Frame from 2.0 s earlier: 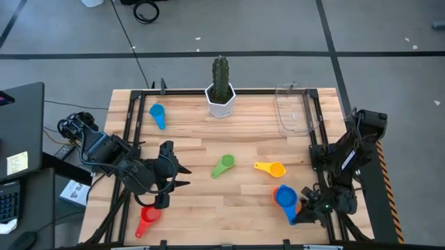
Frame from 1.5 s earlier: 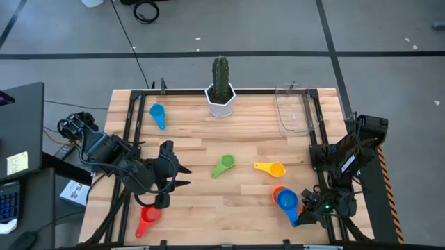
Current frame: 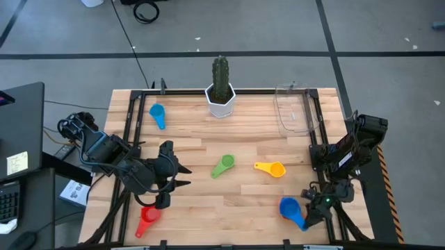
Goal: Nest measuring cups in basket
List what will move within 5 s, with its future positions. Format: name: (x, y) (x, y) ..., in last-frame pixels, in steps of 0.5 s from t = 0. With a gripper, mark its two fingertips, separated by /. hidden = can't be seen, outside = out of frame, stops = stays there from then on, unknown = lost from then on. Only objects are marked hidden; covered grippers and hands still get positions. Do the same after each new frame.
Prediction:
robot's left gripper: (192, 173)/(192, 183) (192, 173)/(192, 183) (192, 173)/(192, 183) (192, 173)/(192, 183) (191, 173)/(191, 182) (190, 173)/(190, 183) (190, 173)/(190, 183) (191, 173)/(190, 183) (185, 178)/(184, 188) (163, 184)/(164, 194) (153, 192)/(156, 200)
robot's right gripper: (303, 228)/(303, 228) (297, 224)/(296, 223) (305, 231)/(304, 230) (303, 229)/(302, 228) (302, 227)/(302, 226) (303, 229)/(302, 229) (293, 216)/(290, 215) (289, 214)/(286, 207) (293, 208)/(291, 200) (292, 185)/(292, 178) (289, 186)/(288, 179)

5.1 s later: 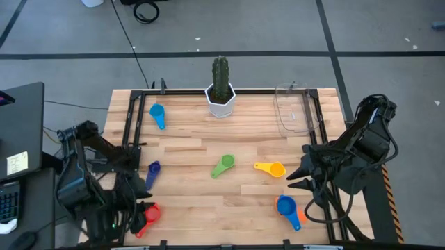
red measuring cup: (148, 219) (148, 219) (148, 219) (148, 219) (148, 219) (148, 218) (148, 218) (148, 218) (148, 217) (152, 215) (156, 212)
robot's left gripper: (151, 197)/(154, 205) (143, 219)/(147, 227) (155, 247)/outside (158, 234)/(162, 241) (143, 229)/(150, 232) (145, 225)/(152, 229) (152, 220)/(158, 224) (155, 214)/(161, 218) (154, 215)/(160, 219) (155, 213)/(159, 217) (164, 214)/(164, 215)
robot's right gripper: (289, 186)/(287, 180) (287, 191)/(285, 184) (288, 195)/(286, 188) (288, 195)/(286, 188) (288, 195)/(286, 188) (288, 195)/(286, 188) (287, 197)/(285, 190) (288, 198)/(285, 192) (288, 199)/(286, 193) (291, 205)/(288, 199) (292, 207)/(289, 201)

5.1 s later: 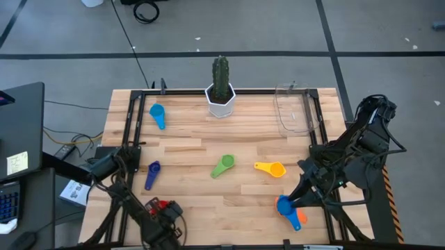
red measuring cup: (157, 212) (187, 202) (202, 193) (206, 194) stops
robot's left gripper: (169, 214)/(169, 215) (199, 212)/(200, 212) (211, 195)/(211, 196) (214, 199)/(215, 202) (216, 197)/(217, 200) (215, 196)/(216, 198) (208, 190)/(209, 193) (202, 192)/(202, 195) (200, 188)/(200, 191) (197, 187)/(198, 190) (197, 185)/(198, 188)
robot's right gripper: (291, 206)/(288, 200) (295, 200)/(294, 194) (298, 196)/(296, 190) (299, 197)/(297, 191) (299, 197)/(297, 191) (298, 197)/(296, 191) (288, 214)/(287, 208) (287, 214)/(287, 210) (287, 213)/(287, 213) (290, 221)/(290, 220) (289, 229)/(289, 225)

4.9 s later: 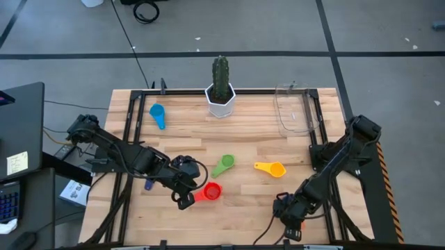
large blue measuring cup: (288, 210) (288, 210) (288, 211) (284, 213) (278, 217) stops
orange measuring cup: (288, 210) (288, 210) (289, 210) (285, 212) (279, 214) stops
robot's right gripper: (289, 230)/(290, 227) (303, 225)/(303, 225) (306, 203)/(306, 203) (292, 206)/(292, 206) (280, 201)/(280, 201) (273, 222)/(273, 220) (271, 224)/(270, 217) (275, 229)/(273, 222) (279, 233)/(277, 226) stops

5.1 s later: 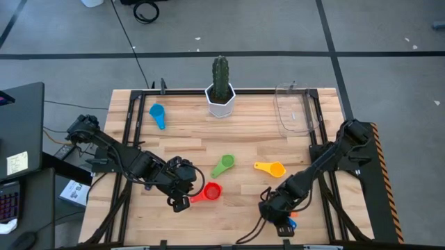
large blue measuring cup: (279, 215) (279, 215) (279, 215) (279, 215) (279, 215) (279, 215) (278, 214) (277, 212) (276, 209) (272, 205) (257, 190)
orange measuring cup: (279, 212) (279, 212) (279, 212) (279, 212) (279, 212) (279, 212) hidden hidden hidden (271, 203) (257, 189)
robot's right gripper: (278, 230)/(277, 224) (278, 229)/(276, 223) (278, 226)/(276, 220) (278, 226)/(276, 220) (278, 227)/(276, 222) (279, 229)/(277, 223) (277, 228)/(275, 222) (279, 228)/(277, 222) (276, 222)/(274, 217) (272, 217)/(271, 215) (255, 200)/(255, 199)

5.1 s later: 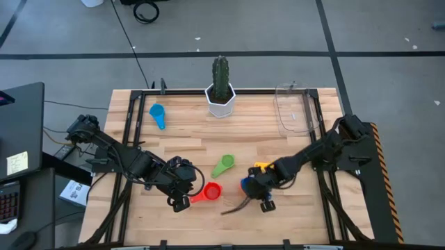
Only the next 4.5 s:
robot's left gripper: (193, 186)/(193, 189) (192, 186)/(193, 189) (192, 186)/(193, 189) (192, 187)/(193, 190) (206, 188)/(207, 189) (238, 203)/(238, 203) (241, 202)/(241, 202) (234, 197)/(234, 197) (234, 184)/(234, 184) (239, 180)/(239, 180)
robot's right gripper: (253, 198)/(252, 196) (251, 196)/(250, 194) (250, 206)/(248, 201) (253, 192)/(252, 188) (290, 167)/(290, 166) (295, 163)/(295, 163) (275, 172)/(275, 172) (270, 196)/(270, 196) (266, 215)/(266, 215) (263, 215)/(263, 215)

